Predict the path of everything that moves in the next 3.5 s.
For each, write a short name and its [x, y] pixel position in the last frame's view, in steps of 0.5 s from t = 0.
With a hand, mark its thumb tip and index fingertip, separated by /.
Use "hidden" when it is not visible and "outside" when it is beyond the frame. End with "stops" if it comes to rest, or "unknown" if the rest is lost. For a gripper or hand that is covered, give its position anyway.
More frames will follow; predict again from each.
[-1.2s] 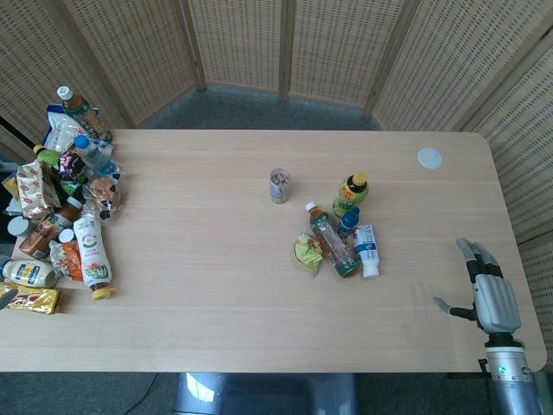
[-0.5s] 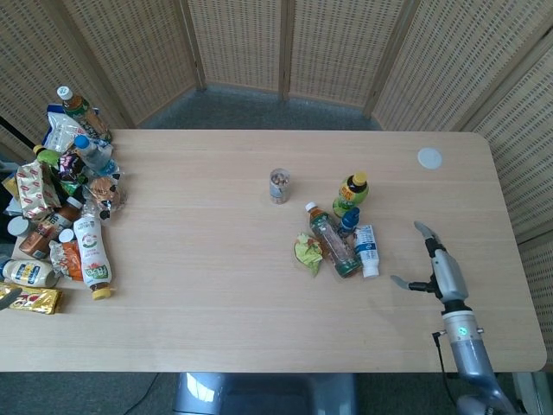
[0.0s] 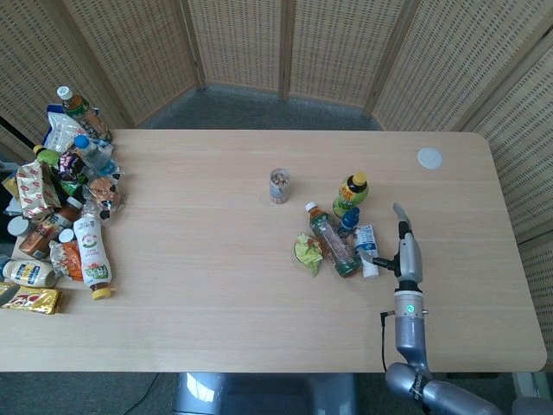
small bottle with dark blue cap: [347, 225] [347, 225] [347, 225] [347, 225] [347, 225] [353, 221] [360, 216] [386, 199]
right robot hand: [359, 250]/[395, 204] [345, 242]/[384, 202] [340, 228]/[384, 198] [338, 226]/[383, 201] [335, 226]/[362, 208] [342, 219]/[362, 208] [351, 212]/[369, 206] [376, 195]/[397, 188]

